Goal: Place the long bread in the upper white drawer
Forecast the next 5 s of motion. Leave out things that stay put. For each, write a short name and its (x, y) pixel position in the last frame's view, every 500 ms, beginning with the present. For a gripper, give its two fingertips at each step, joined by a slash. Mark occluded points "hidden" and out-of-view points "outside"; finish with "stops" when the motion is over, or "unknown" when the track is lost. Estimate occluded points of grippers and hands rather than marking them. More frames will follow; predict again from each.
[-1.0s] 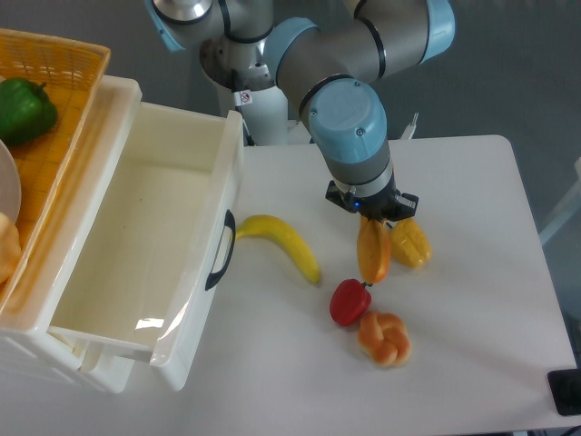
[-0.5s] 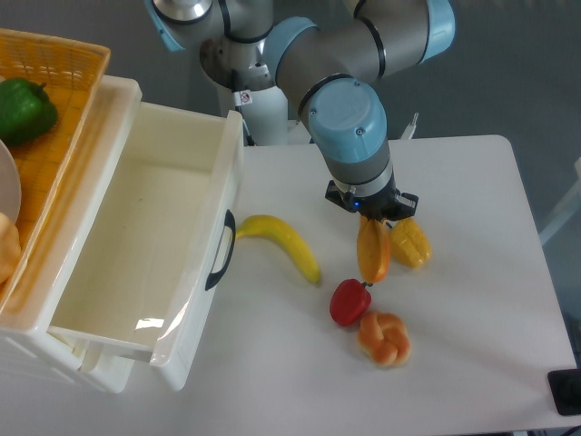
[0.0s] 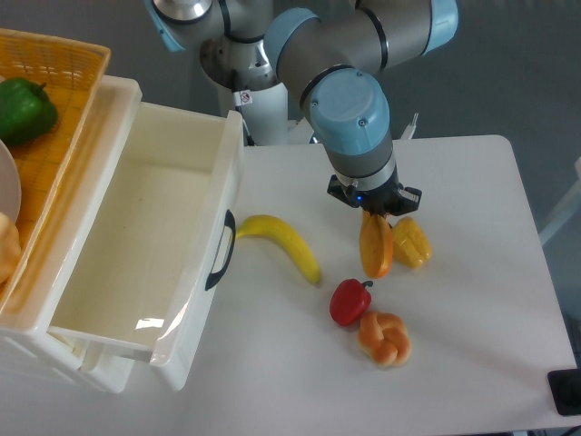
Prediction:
long orange bread: (376, 242) (368, 209) (340, 171) (299, 158) (257, 145) (235, 138) (219, 146) (200, 162) (178, 174) (168, 183) (174, 244)
gripper: (383, 214)/(383, 214) (374, 183)/(374, 183) (341, 144)/(341, 144) (302, 143)/(302, 143) (260, 135)/(260, 135) (232, 123)/(232, 123) (223, 135)/(223, 135) (203, 154)/(203, 154) (180, 163)/(180, 163) (181, 172)/(166, 168) (191, 181)/(157, 172)

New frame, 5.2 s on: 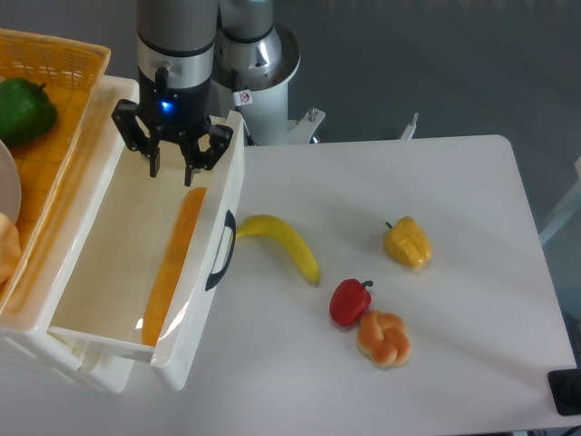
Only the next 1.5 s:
gripper: (191, 181)/(157, 172) (234, 187)/(193, 177) (304, 202)/(243, 195) (351, 221)/(289, 217)

